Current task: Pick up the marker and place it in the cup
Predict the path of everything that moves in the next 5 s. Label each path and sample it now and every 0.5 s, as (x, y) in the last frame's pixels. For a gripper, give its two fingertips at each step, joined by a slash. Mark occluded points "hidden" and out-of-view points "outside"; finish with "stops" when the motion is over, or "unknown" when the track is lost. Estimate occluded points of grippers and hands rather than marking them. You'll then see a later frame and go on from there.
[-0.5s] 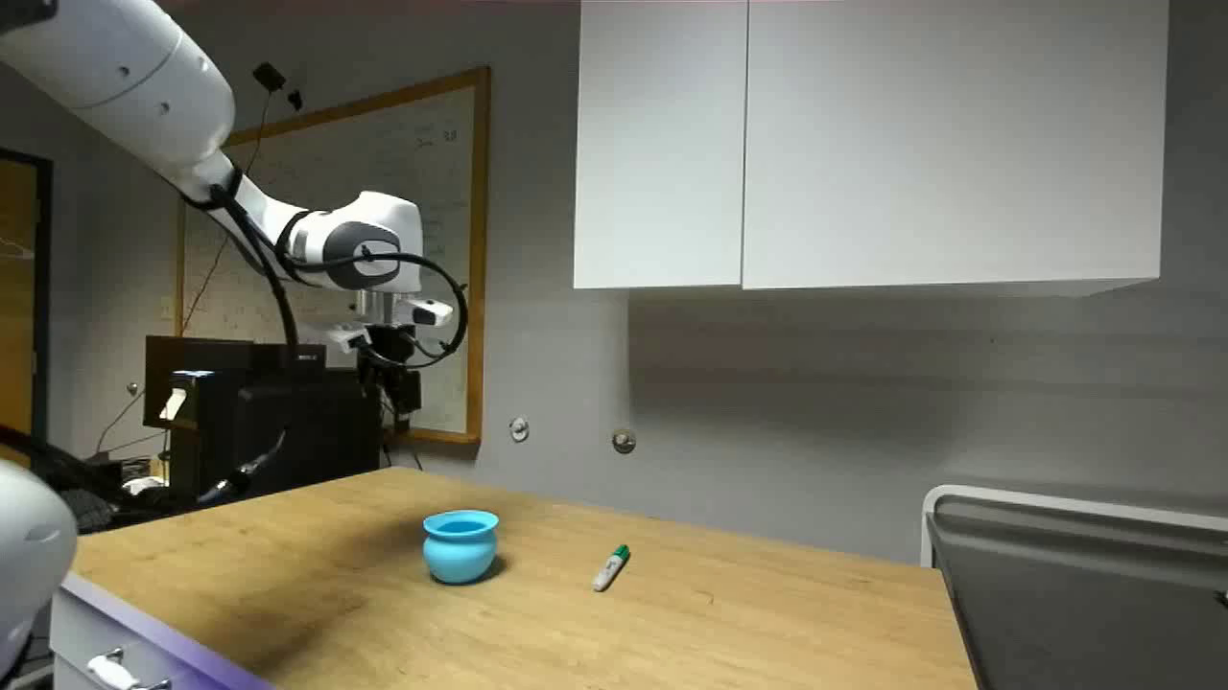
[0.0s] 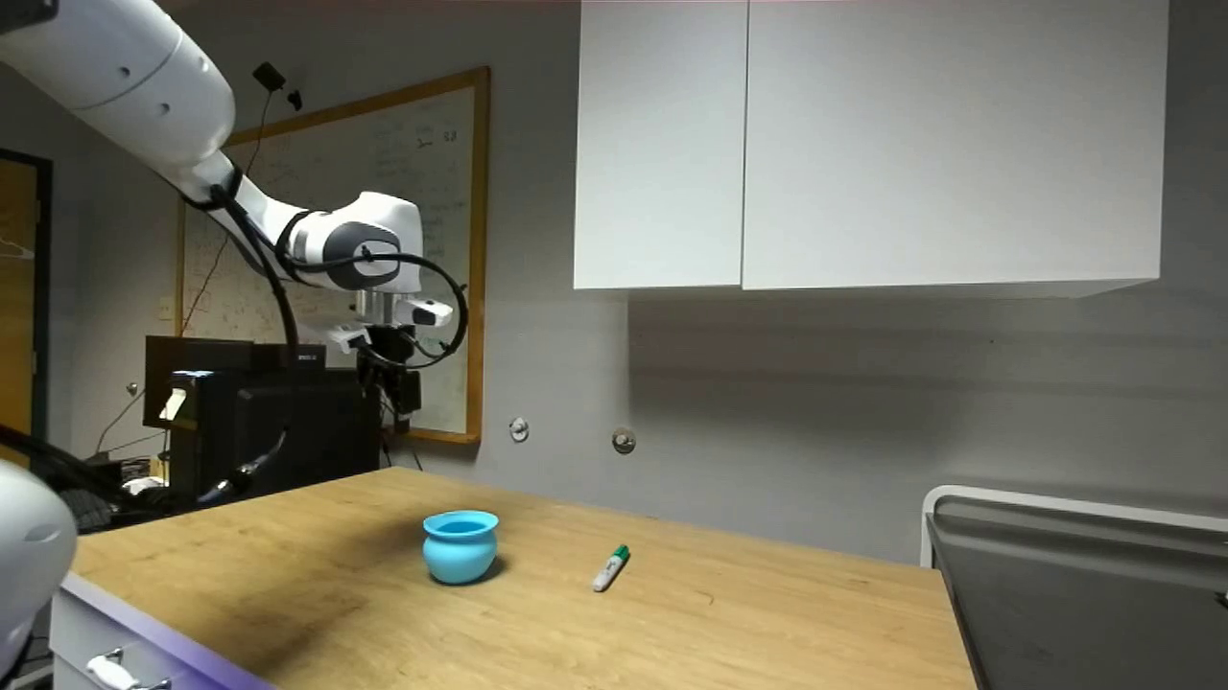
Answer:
gripper: (397, 431)/(370, 413) (397, 431)/(370, 413) (397, 431)/(370, 413) (425, 436)/(398, 420) (505, 468)/(475, 448) (590, 522)/(551, 507) (622, 529)/(579, 521) (614, 562)/(567, 553) (626, 587)/(577, 580) (622, 588)/(601, 585) (609, 582)/(598, 580)

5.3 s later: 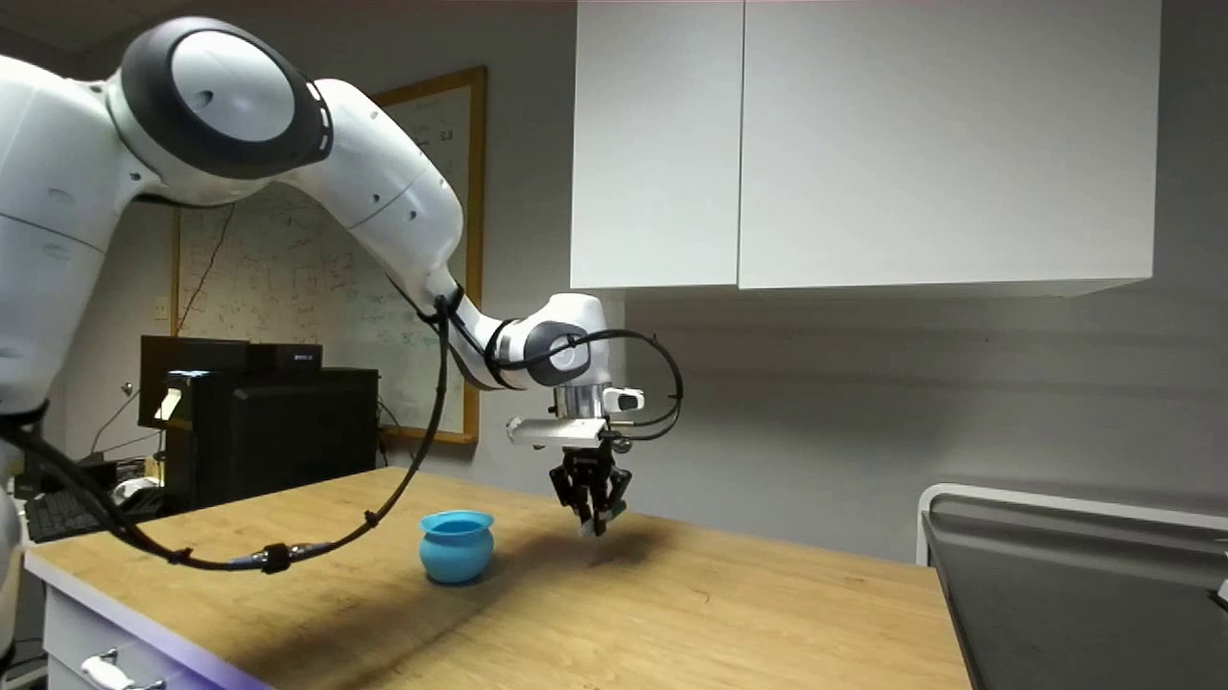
green-capped marker: (593, 521) (595, 462) (594, 411) (555, 407) (499, 417) (485, 436) (482, 450) (489, 462) (497, 473) (496, 488) (486, 508)
gripper: (600, 538)/(590, 537) (596, 459)/(587, 458) (593, 427)/(587, 425) (534, 421)/(530, 418) (480, 432)/(476, 429) (483, 454)/(479, 452) (477, 470)/(473, 468) (496, 487)/(492, 486) (504, 489)/(500, 488) (495, 513)/(491, 511) (483, 511)/(473, 505)

